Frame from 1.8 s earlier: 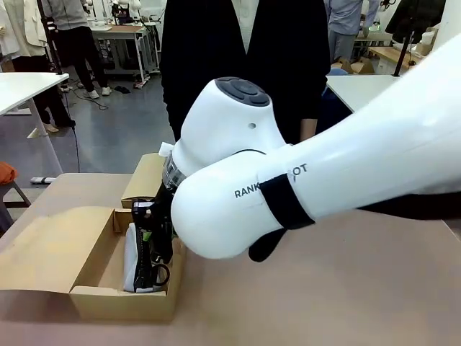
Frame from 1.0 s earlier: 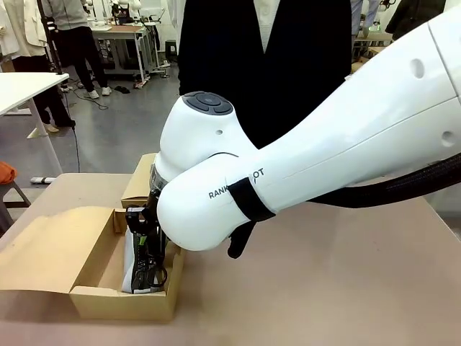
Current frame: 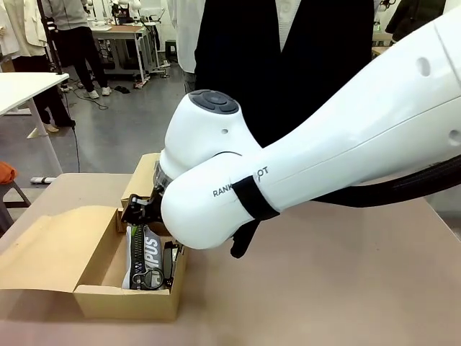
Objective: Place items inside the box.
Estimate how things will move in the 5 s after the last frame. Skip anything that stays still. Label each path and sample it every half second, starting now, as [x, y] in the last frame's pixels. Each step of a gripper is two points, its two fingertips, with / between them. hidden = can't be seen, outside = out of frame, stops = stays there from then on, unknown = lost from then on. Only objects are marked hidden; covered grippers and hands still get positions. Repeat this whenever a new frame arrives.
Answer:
robot's left gripper: outside outside outside outside outside outside outside outside outside/[11, 181] outside/[6, 212] outside/[9, 208]
robot's right gripper: [176, 240]/[136, 232] [229, 213]/[191, 194] [261, 216]/[226, 194] [280, 203]/[248, 175] [383, 190]/[372, 151] [438, 204]/[448, 163] [444, 201]/[456, 158] stops

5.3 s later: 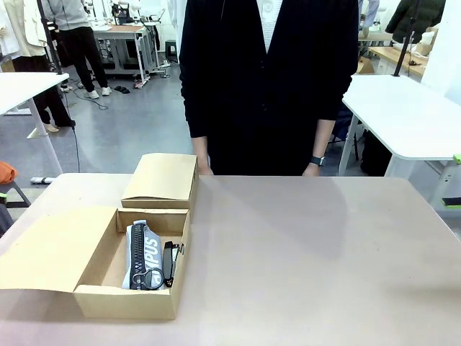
cardboard box with hinged lid: [94, 260] [94, 260] [94, 260] [94, 260] [95, 256] [96, 244] [128, 249] [133, 254] [134, 258] stops
robot's left gripper: outside/[3, 202] outside outside/[10, 244] [23, 275]/[37, 246] [42, 263]/[56, 233] [46, 237]/[61, 203] [73, 230]/[92, 190] [128, 247]/[148, 209] [151, 273]/[173, 237] [147, 272]/[169, 236] [72, 241]/[105, 202]

